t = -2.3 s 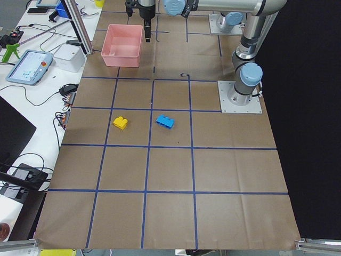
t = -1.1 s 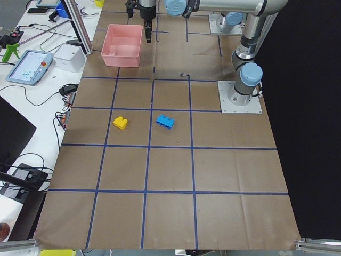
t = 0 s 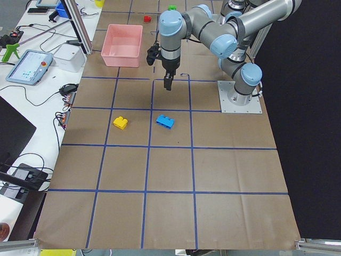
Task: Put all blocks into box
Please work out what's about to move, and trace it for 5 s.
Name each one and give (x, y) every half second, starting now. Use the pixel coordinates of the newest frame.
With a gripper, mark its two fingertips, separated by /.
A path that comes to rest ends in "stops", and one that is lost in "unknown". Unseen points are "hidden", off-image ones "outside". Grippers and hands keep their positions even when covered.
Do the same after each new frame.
blue block: (165, 122) (165, 122) (165, 122) (165, 122) (165, 122) (165, 122) (165, 122) (165, 122) (165, 122) (163, 119) (155, 108)
robot's left gripper: (168, 89)/(173, 75) (169, 92)/(179, 80) (166, 100)/(177, 89) (165, 111)/(174, 101) (160, 118)/(169, 108) (157, 123)/(166, 112) (158, 123)/(167, 113) (160, 124)/(168, 114) (161, 125)/(168, 116) (161, 125)/(167, 118) (155, 121)/(160, 114)
robot's right gripper: outside outside outside outside (168, 4)/outside (169, 9)/(168, 3) (171, 10)/(170, 4) (172, 11)/(171, 5) (173, 11)/(172, 6) (174, 10)/(173, 6) outside

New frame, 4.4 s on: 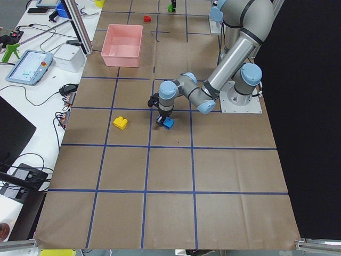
blue block: (165, 122) (157, 111) (148, 99) (134, 80) (116, 54) (114, 45) (117, 41) (120, 37) (125, 50) (126, 51) hidden
green block: (172, 9) hidden hidden hidden hidden hidden hidden (128, 44) (128, 44) hidden hidden
robot's left gripper: (162, 125)/(167, 118) (157, 123)/(162, 116) (146, 109)/(151, 100) (129, 87)/(133, 78) (112, 59)/(114, 51) (113, 43)/(113, 35) (117, 42)/(117, 36) (119, 42)/(119, 35) (118, 43)/(117, 32) (110, 50)/(109, 38) (107, 78)/(111, 65)
robot's right gripper: (174, 11)/(173, 6) (172, 3)/outside outside outside outside (127, 17)/(129, 12) (124, 22)/(126, 17) (123, 14)/(125, 7) (126, 3)/outside (137, 10)/(136, 4) (144, 16)/(144, 10)

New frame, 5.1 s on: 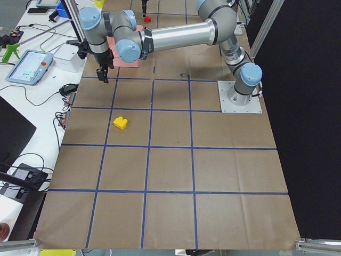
yellow block: (120, 123) (120, 123) (120, 123) (120, 123) (120, 123) (120, 123) (121, 122) (117, 119) (108, 104) (104, 80) (107, 53)
red block: (148, 19) (148, 19) (148, 19) (144, 15) (137, 8) (129, 3) (117, 26) (122, 50) hidden hidden (114, 55)
robot's left gripper: (107, 83)/(112, 70) (110, 103)/(121, 90) (111, 112)/(122, 100) (113, 120)/(123, 110) (116, 125)/(126, 115) (119, 127)/(128, 117) (119, 126)/(127, 118) (114, 124)/(121, 117) (106, 112)/(112, 105) (102, 87)/(106, 79) (108, 58)/(109, 50)
robot's right gripper: (145, 17)/(145, 11) (146, 22)/(147, 16) (147, 22)/(147, 18) (147, 16)/(146, 13) (141, 2)/outside (128, 6)/(128, 4) (117, 28)/(117, 26) (117, 32)/(116, 27) (117, 30)/(117, 24) (124, 5)/(123, 0) outside

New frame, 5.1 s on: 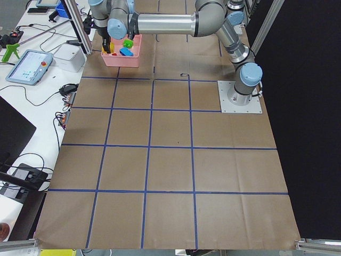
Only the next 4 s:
robot's left gripper: (109, 54)/(110, 46) (116, 48)/(115, 41) (119, 51)/(118, 44) (119, 44)/(117, 33) (129, 42)/(128, 31) (146, 44)/(146, 33) (152, 41)/(153, 30) (155, 42)/(156, 31) (155, 42)/(156, 31)

